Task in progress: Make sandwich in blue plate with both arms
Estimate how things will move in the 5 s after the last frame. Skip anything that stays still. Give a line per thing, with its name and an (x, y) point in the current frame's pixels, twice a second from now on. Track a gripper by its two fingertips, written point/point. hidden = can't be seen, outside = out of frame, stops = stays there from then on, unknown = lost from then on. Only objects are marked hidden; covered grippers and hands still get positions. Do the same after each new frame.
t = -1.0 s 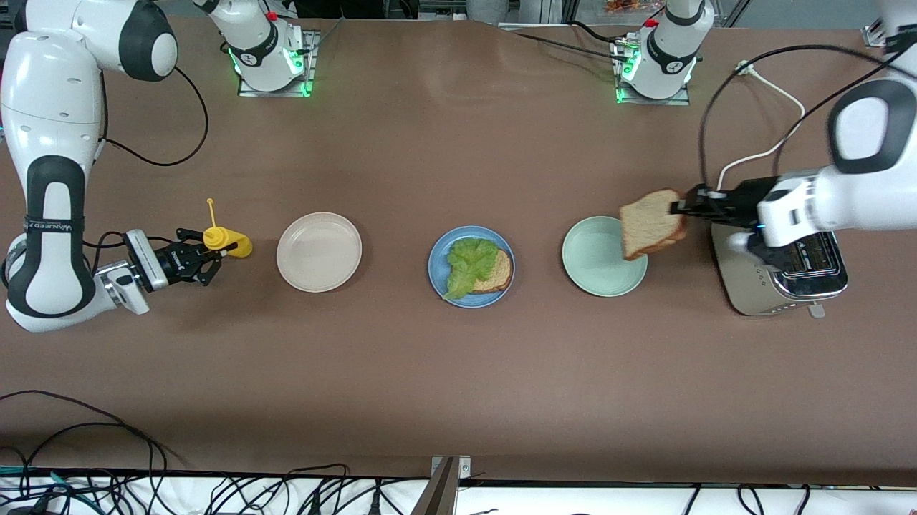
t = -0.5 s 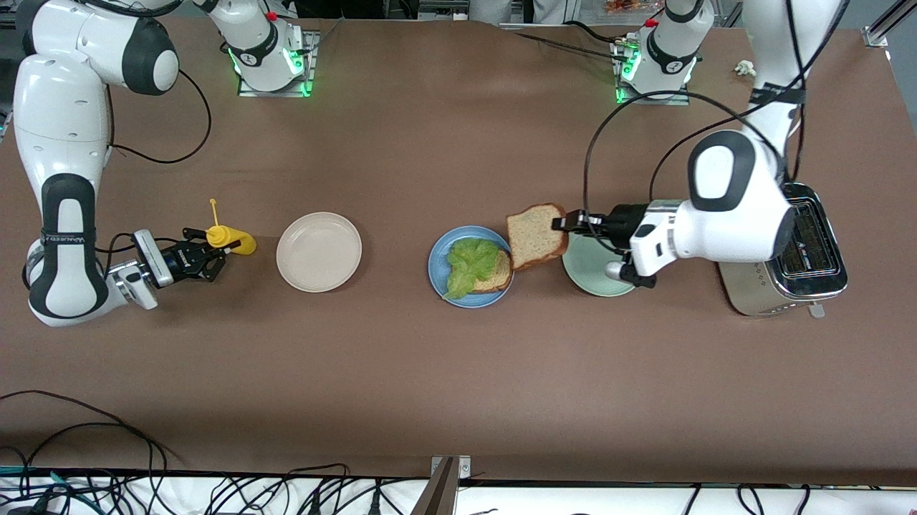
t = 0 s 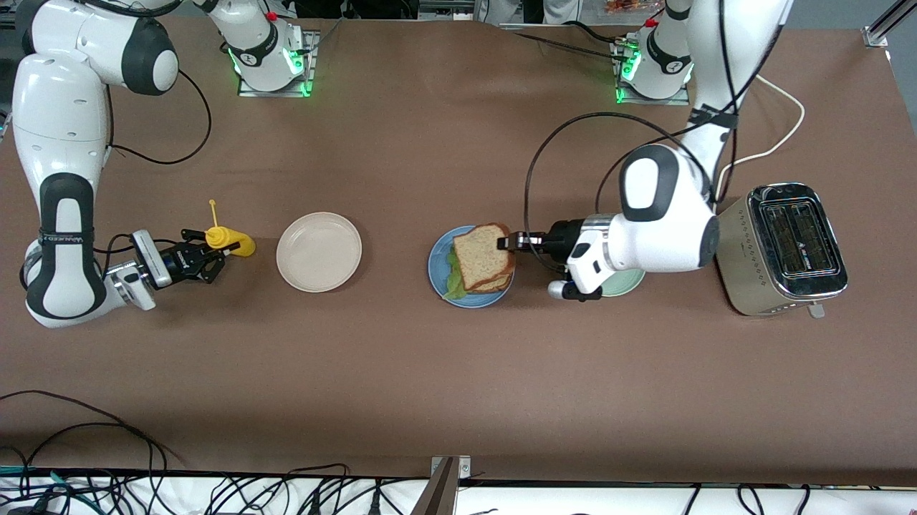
slice of bread: (483, 256) (459, 269) (462, 274) (465, 279) stops
robot's left gripper: (498, 243)/(501, 243) (470, 255)/(473, 256) (470, 263)/(472, 263) (478, 265)/(490, 266) (512, 273)/(537, 273) (545, 274)/(570, 273) (615, 274)/(647, 278) (698, 260)/(739, 268) (749, 235)/(799, 243) (790, 180)/(852, 191) (797, 164)/(863, 175)
robot's right gripper: (238, 243)/(236, 239) (238, 250)/(235, 243) (245, 247)/(243, 244) (246, 248)/(240, 238) (223, 261)/(208, 227) (181, 268)/(169, 231) (162, 268)/(155, 230) (134, 268)/(136, 230) (99, 252)/(125, 222) (108, 220)/(155, 215) (73, 182)/(129, 184)

